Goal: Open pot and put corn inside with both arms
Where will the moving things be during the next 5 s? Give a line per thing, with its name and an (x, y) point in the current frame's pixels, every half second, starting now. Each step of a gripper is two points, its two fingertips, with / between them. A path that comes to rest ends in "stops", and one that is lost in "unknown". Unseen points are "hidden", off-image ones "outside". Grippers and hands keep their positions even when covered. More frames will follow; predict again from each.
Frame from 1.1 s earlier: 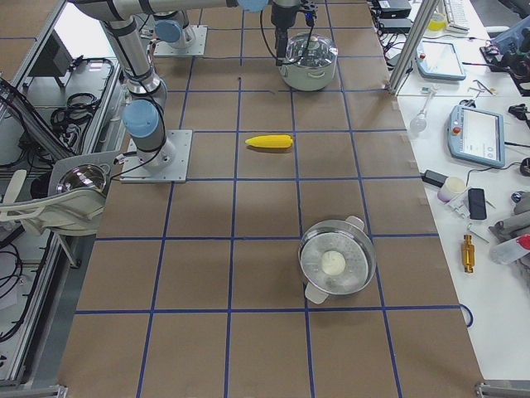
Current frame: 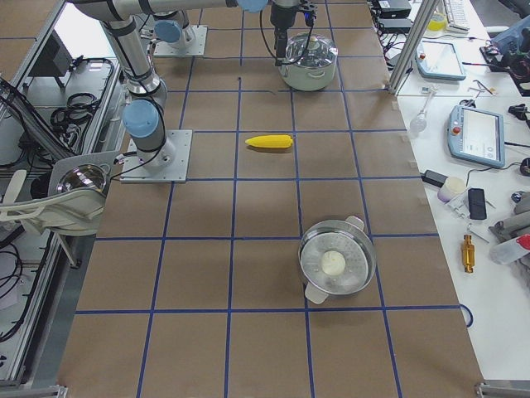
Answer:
robot's left gripper: outside outside outside outside outside (309, 4)/(313, 13) (314, 23)/(318, 35) (315, 32)/(318, 43) (314, 37)/(317, 48) (313, 39)/(315, 48) (310, 41)/(312, 49)
robot's right gripper: (278, 51)/(279, 66) (278, 51)/(279, 66) (278, 51)/(279, 66) (278, 52)/(279, 67) (279, 53)/(280, 67) (281, 57)/(281, 72) (286, 82)/(287, 98) (280, 109)/(282, 126) (276, 128)/(277, 145) (274, 134)/(275, 151) (274, 141)/(273, 149)

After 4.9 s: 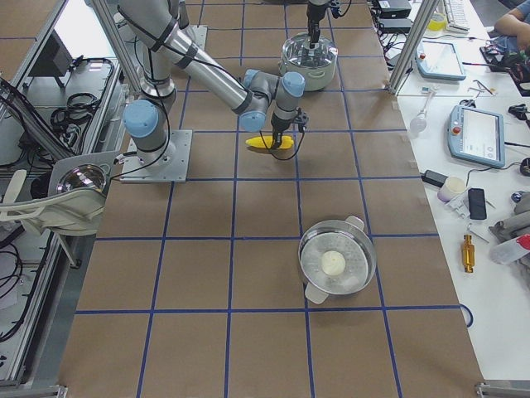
yellow corn cob: (270, 142) (284, 119) (297, 96) (309, 73) (315, 51) (315, 45) (311, 47) (311, 53) (311, 60) stops
glass pot lid: (310, 50) hidden hidden hidden (293, 18) (291, 21) (289, 25) stops
robot's left gripper: (310, 41)/(312, 49) (310, 41)/(312, 48) (313, 20)/(315, 25) outside/(311, 0) (301, 8)/(302, 12) (296, 19)/(297, 23) (294, 19)/(295, 24) (293, 21)/(294, 26) (293, 22)/(294, 26) (296, 10)/(299, 17) outside
robot's right gripper: (273, 140)/(273, 150) (283, 138)/(283, 145) (299, 114)/(299, 121) (315, 75)/(314, 81) (321, 49)/(320, 54) (316, 44)/(315, 49) (312, 49)/(313, 54) (313, 48)/(315, 56) (311, 37)/(314, 50) (318, 43)/(319, 57) (306, 52)/(307, 68)

